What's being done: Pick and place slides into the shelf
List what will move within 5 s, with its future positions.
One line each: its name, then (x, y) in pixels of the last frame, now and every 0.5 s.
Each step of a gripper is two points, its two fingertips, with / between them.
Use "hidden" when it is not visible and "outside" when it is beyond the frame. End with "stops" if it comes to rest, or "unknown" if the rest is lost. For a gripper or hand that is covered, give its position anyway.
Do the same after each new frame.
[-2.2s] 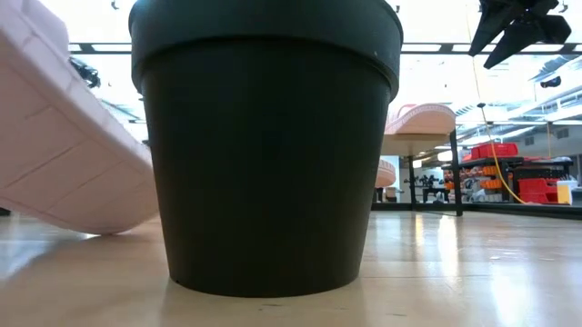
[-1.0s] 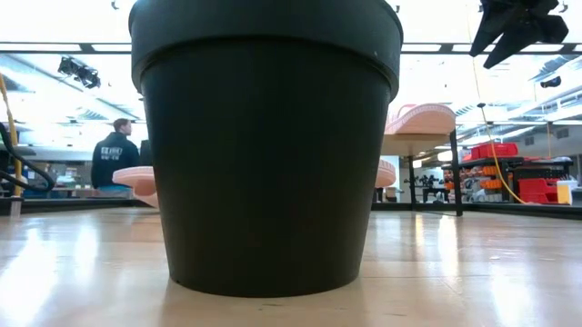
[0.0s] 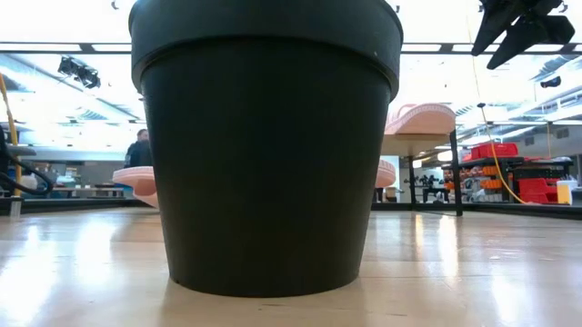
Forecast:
robot's left gripper: outside outside outside outside (332, 25)/(334, 24) (335, 56)/(337, 55) (336, 67)/(338, 65) (335, 65)/(337, 64) (331, 64)/(333, 63) (333, 71)/(336, 70) (339, 77)/(341, 76)

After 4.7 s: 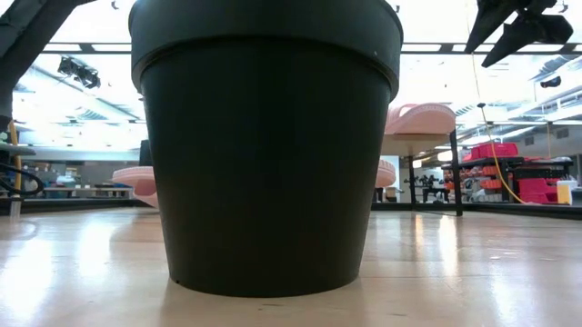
robot's left gripper: (339, 75)/(341, 74) (339, 78)/(342, 77) (332, 81)/(335, 80) (330, 82)/(333, 82) (337, 80)/(339, 80) (319, 85)/(321, 86) (324, 83)/(326, 83) (329, 88)/(332, 88) (339, 96)/(342, 97) (343, 96)/(346, 96) (350, 92)/(352, 92)

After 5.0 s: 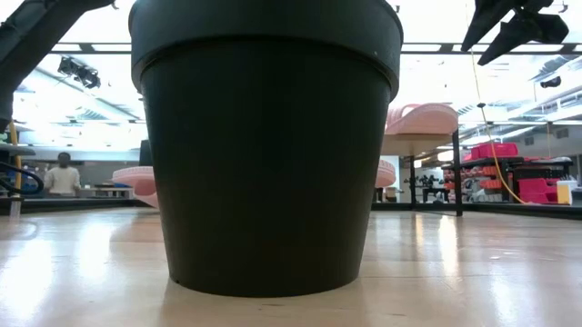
robot's left gripper: (350, 92)/(352, 92) (354, 91)/(361, 90) (359, 85)/(375, 83) (349, 94)/(361, 95) (330, 85)/(339, 88) (308, 101)/(313, 103) (311, 111)/(316, 112) (330, 122)/(335, 122) (339, 119)/(348, 119) (335, 120)/(345, 119) (299, 79)/(307, 77)

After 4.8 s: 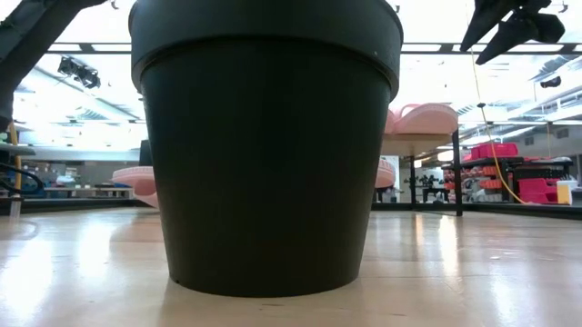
robot's left gripper: (323, 95)/(333, 93) (259, 53)/(267, 52) (223, 20)/(233, 18) (226, 18)/(236, 15) (230, 14)/(239, 9) (172, 75)/(178, 76) (164, 58)/(170, 56) (160, 48)/(166, 45) stops
robot's right gripper: (462, 53)/(477, 65) (470, 53)/(482, 66) (497, 38)/(498, 61) (520, 50)/(510, 81) (518, 46)/(509, 78) (519, 32)/(489, 59) (504, 84)/(467, 90) (453, 143)/(422, 135) (428, 174)/(393, 151) (398, 184)/(366, 152) (367, 187)/(343, 153)

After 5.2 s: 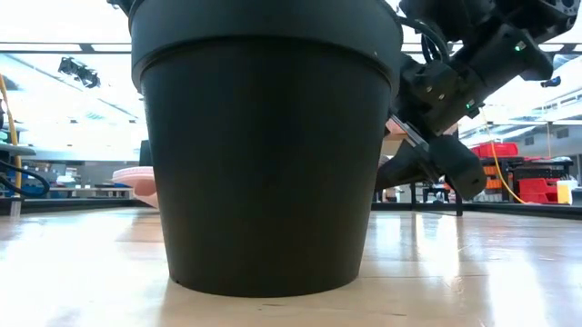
pink slide sandal: (348, 181) (352, 159) (370, 127) (423, 115) (471, 102) (430, 22) (378, 1) (358, 4) (341, 3) (333, 2) hidden
robot's left gripper: (159, 48)/(165, 45) (159, 48)/(164, 45) (160, 48)/(164, 45) (160, 48)/(165, 46) (162, 48)/(166, 45) (165, 47)/(169, 45) (190, 52)/(194, 50) (224, 50)/(229, 47) (240, 44)/(246, 39) (263, 21)/(269, 11) (271, 12)/(278, 1)
robot's right gripper: (364, 188)/(343, 157) (350, 156)/(347, 152) (372, 102)/(370, 100) (447, 95)/(445, 95) (543, 71)/(538, 74) outside outside (394, 8)/(393, 10) outside (370, 1)/(369, 2) (356, 5)/(356, 6)

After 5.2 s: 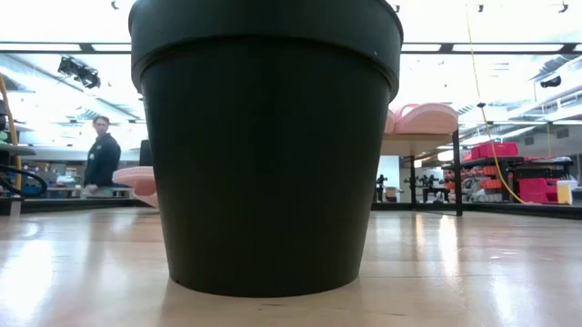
robot's left gripper: (273, 10)/outside (274, 11)/(279, 0) (263, 22)/(266, 16) (262, 24)/(264, 21) (258, 31)/(261, 28) (258, 36)/(263, 30) (282, 61)/(287, 54) (287, 57)/(291, 50) (301, 78)/(305, 71) (306, 104)/(311, 97) (306, 107)/(311, 101)
robot's right gripper: (351, 1)/(351, 2) outside (354, 2)/(354, 4) (354, 1)/(353, 5) (362, 6)/(362, 8) outside outside outside outside stops

